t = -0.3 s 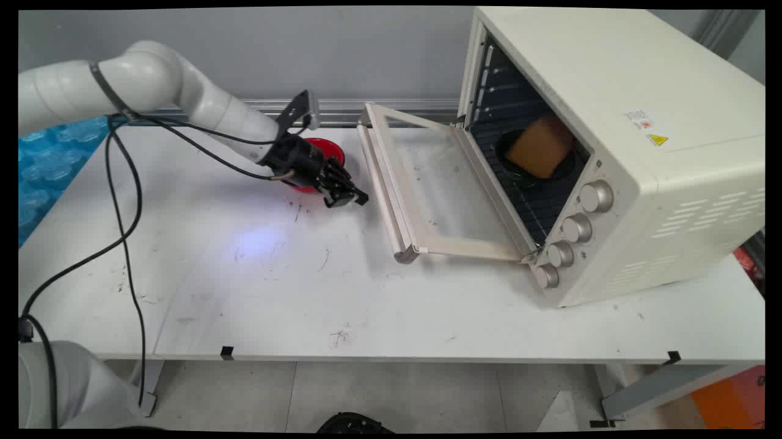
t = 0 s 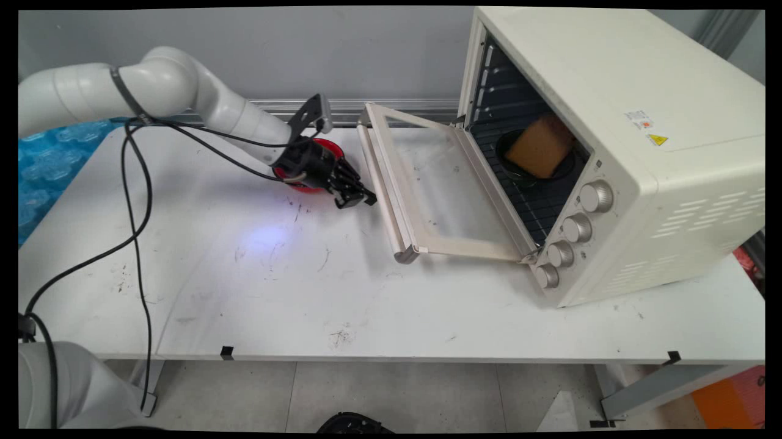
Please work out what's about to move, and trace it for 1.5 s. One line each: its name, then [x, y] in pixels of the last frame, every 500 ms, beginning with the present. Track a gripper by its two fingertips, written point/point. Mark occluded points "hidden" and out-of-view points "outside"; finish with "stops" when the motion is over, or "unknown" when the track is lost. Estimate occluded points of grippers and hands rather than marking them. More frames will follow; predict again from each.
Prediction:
oven door with glass window: [437, 185] [437, 185] [442, 176] [457, 157]
black robot gripper: [375, 198]/[371, 204] [390, 192]/[386, 199] [404, 179]/[400, 185] [423, 147]/[419, 153]

